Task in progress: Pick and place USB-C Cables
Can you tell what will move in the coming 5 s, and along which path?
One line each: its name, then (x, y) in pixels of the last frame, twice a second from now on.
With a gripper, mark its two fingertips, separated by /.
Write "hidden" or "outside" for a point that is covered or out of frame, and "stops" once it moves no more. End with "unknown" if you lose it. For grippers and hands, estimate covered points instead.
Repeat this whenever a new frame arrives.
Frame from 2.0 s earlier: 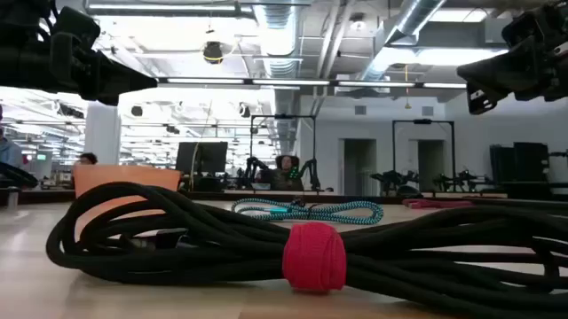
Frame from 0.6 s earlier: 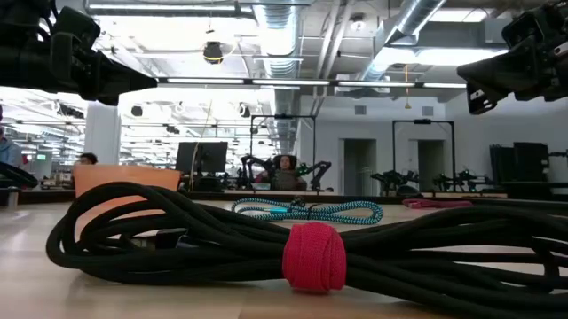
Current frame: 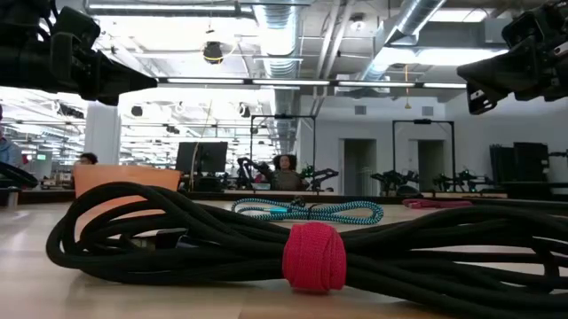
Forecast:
robot's left gripper: (155, 84)/(155, 84) (155, 84)/(155, 84) (155, 84)/(155, 84) (155, 84)/(155, 84) (155, 84)/(155, 84) (155, 82)/(155, 82) (156, 63)/(156, 63) (173, 79)/(173, 75) (234, 118)/(241, 115) (268, 136)/(276, 136) (260, 145)/(268, 147)
robot's right gripper: (462, 72)/(457, 76) (462, 72)/(457, 76) (462, 72)/(457, 76) (462, 72)/(457, 76) (462, 72)/(457, 76) (444, 69)/(442, 71) (444, 42)/(442, 45) (424, 65)/(423, 70) (401, 88)/(401, 92) (396, 129)/(398, 132) (385, 140)/(387, 142)

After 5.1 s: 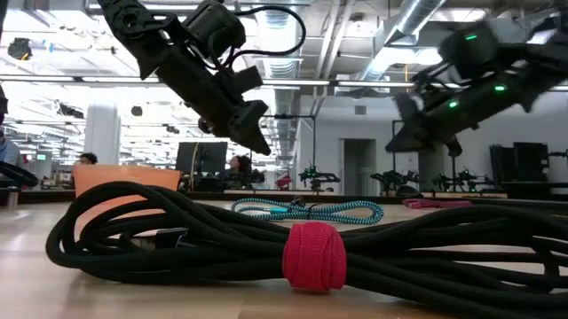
pink bundled cable: (438, 204) (438, 204) (438, 204) (438, 204) (442, 203) (445, 203) (431, 202) (380, 191) (289, 150) (212, 99) (164, 116)
robot's left gripper: (258, 147)/(265, 149) (211, 118)/(216, 123) (183, 84)/(187, 83) (183, 80)/(187, 79) (189, 66)/(193, 65) (191, 57)/(195, 57) (188, 61)/(192, 61) (187, 64)/(191, 65) (177, 67)/(181, 69) (154, 33)/(159, 28) (144, 35)/(148, 31)
robot's right gripper: (382, 151)/(385, 153) (413, 193)/(418, 189) (435, 211)/(434, 206) (427, 197)/(427, 193) (441, 219)/(440, 216) (429, 210)/(429, 210) (416, 208)/(416, 208) (367, 194)/(367, 194) (276, 136)/(276, 136) (203, 80)/(203, 80) (160, 98)/(160, 98)

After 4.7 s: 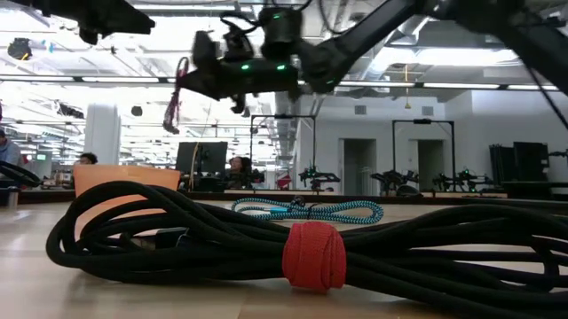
pink bundled cable: (176, 96) (156, 130) (152, 148) (151, 166) hidden hidden hidden hidden hidden hidden hidden
robot's left gripper: (148, 32)/(152, 27) (144, 36)/(148, 31) (144, 36)/(148, 31) (144, 36)/(148, 31) (145, 36)/(148, 30) (147, 37)/(147, 30) (144, 48)/(144, 39) (144, 50)/(144, 41) (144, 49)/(144, 41) (165, 48)/(167, 43) (173, 67)/(176, 64)
robot's right gripper: (176, 79)/(176, 80) (155, 114)/(155, 114) (154, 128)/(155, 128) (156, 141)/(161, 144) (152, 145)/(157, 148) (181, 144)/(185, 146) (194, 165)/(198, 166) (213, 170)/(217, 169) (263, 143)/(268, 144) (290, 176)/(296, 176) (293, 186)/(302, 188)

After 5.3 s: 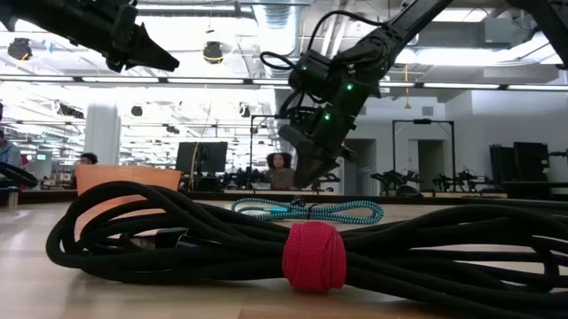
small black USB cable: (297, 203) (296, 203) (296, 203) (294, 195) (265, 154) (209, 84) (218, 79) (210, 70) (204, 84) (198, 97) (181, 118)
robot's left gripper: (173, 67)/(177, 64) (173, 67)/(177, 64) (172, 67)/(176, 64) (172, 69)/(176, 65) (171, 71)/(175, 68) (177, 55)/(173, 47) (179, 53)/(176, 42) (193, 65)/(189, 52) (196, 60)/(195, 60) (189, 83)/(189, 83) (156, 97)/(157, 97)
robot's right gripper: (293, 186)/(301, 187) (291, 195)/(299, 196) (297, 202)/(304, 201) (302, 202)/(303, 202) (277, 154)/(277, 154) (231, 96)/(231, 96) (242, 90)/(243, 90) (237, 84)/(238, 84) (234, 87)/(235, 86) (248, 102)/(258, 95) (266, 127)/(280, 121)

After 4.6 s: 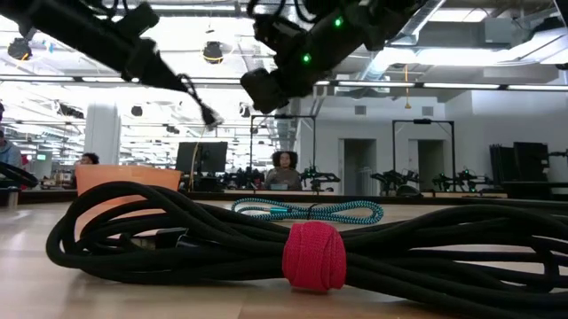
small black USB cable: (197, 100) (176, 123) (156, 145) (139, 164) (139, 166) (139, 168) (139, 170) hidden hidden hidden hidden
orange plastic bin: (129, 202) (129, 202) (129, 202) (129, 202) (133, 202) (137, 202) stops
robot's left gripper: (182, 90)/(182, 90) (152, 101)/(152, 101) (143, 132)/(143, 132) (136, 160)/(136, 160) (138, 172)/(138, 172) (138, 157)/(139, 157) (144, 144)/(155, 144) (165, 99)/(171, 94) (179, 63)/(178, 52) (198, 49)/(190, 34) (171, 11)/outside
robot's right gripper: (254, 109)/(266, 102) (267, 128)/(280, 122) (268, 129)/(281, 123) (267, 130)/(280, 124) (268, 132)/(281, 126) (269, 133)/(282, 127) (269, 133)/(282, 127) (264, 110)/(275, 111) (229, 99)/(236, 112) (208, 101)/(221, 113) (193, 26)/(208, 51)

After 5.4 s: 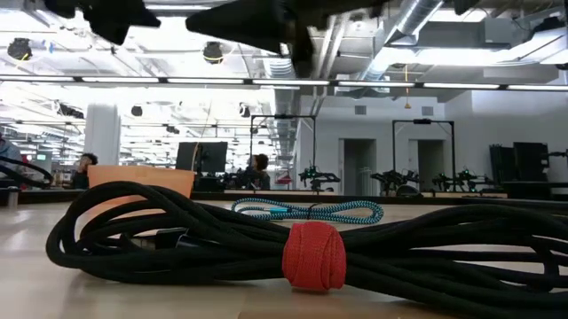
blue braided cable: (307, 211) (307, 211) (307, 211) (307, 211) (307, 211) (293, 198) (237, 137) (201, 110) (161, 136) (158, 148) hidden
robot's left gripper: (161, 31)/(148, 17) (150, 49)/(144, 36) (133, 61)/(127, 50) (136, 71)/(131, 63) (150, 92)/(148, 91) (154, 97)/(152, 97) (141, 87)/(140, 88) (116, 77)/(120, 80) (116, 72)/(120, 73) stops
robot's right gripper: outside/(184, 24) outside/(49, 95) (142, 170)/(182, 165) (289, 179)/(306, 167) (312, 217)/(325, 211) (297, 215)/(300, 215) (223, 131)/(224, 132) (185, 103)/(186, 105) (152, 131)/(153, 132) (152, 144)/(153, 146) (156, 140)/(162, 148)

